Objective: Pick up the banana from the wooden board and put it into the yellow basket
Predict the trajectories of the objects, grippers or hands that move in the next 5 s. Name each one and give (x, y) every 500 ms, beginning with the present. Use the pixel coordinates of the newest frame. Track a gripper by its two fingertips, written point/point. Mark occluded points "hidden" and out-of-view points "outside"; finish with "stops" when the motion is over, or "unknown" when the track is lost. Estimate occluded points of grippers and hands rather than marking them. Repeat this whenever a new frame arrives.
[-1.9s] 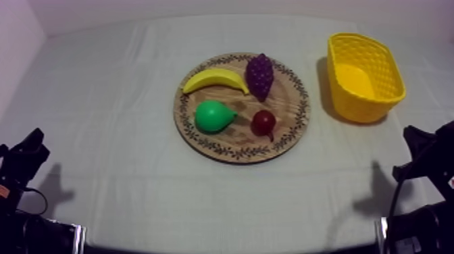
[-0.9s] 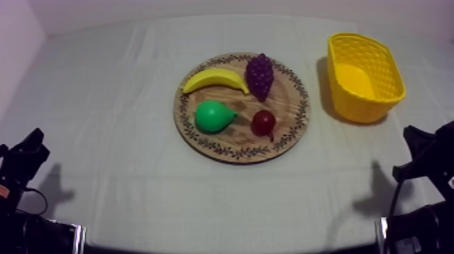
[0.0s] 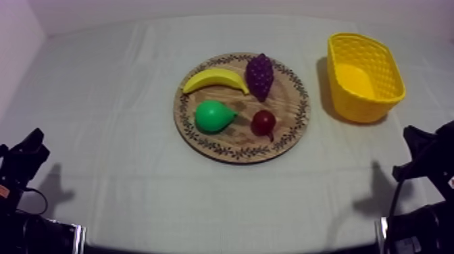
robot's right gripper: (406, 131)/(406, 131) (429, 74)/(429, 74) outside (273, 7)/(274, 6) (248, 49)/(248, 49) (243, 28)/(243, 27) (229, 42)/(230, 40) (222, 42)/(226, 26) (238, 54)/(241, 20) (236, 69)/(239, 33) (223, 78)/(227, 43)

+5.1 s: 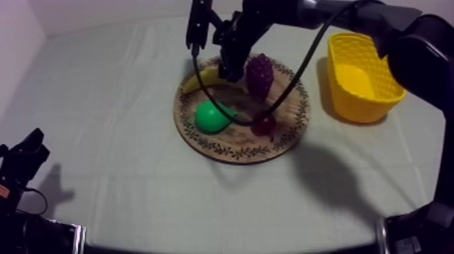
yellow toy banana: (216, 79) (214, 78) (216, 76) (220, 59) (252, 10) hidden (383, 25) (372, 58) (367, 68) (364, 70) (361, 75)
robot's right gripper: (222, 78)/(226, 44) (222, 85)/(227, 53) (223, 86)/(226, 66) (221, 75)/(224, 61) (235, 12)/outside outside (386, 22)/(398, 20) (368, 73)/(382, 72) (361, 80)/(375, 79) (357, 78)/(372, 77) (354, 78)/(372, 77)

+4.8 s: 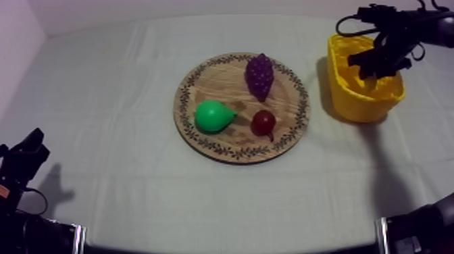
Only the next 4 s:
yellow toy banana: (362, 72) (360, 81) stops
robot's right gripper: (356, 77)/(372, 76) (354, 77)/(371, 76) (369, 50)/(371, 50) (410, 3)/(411, 3) (448, 68)/(448, 69) (416, 121)/(417, 120) (416, 130)/(417, 130) stops

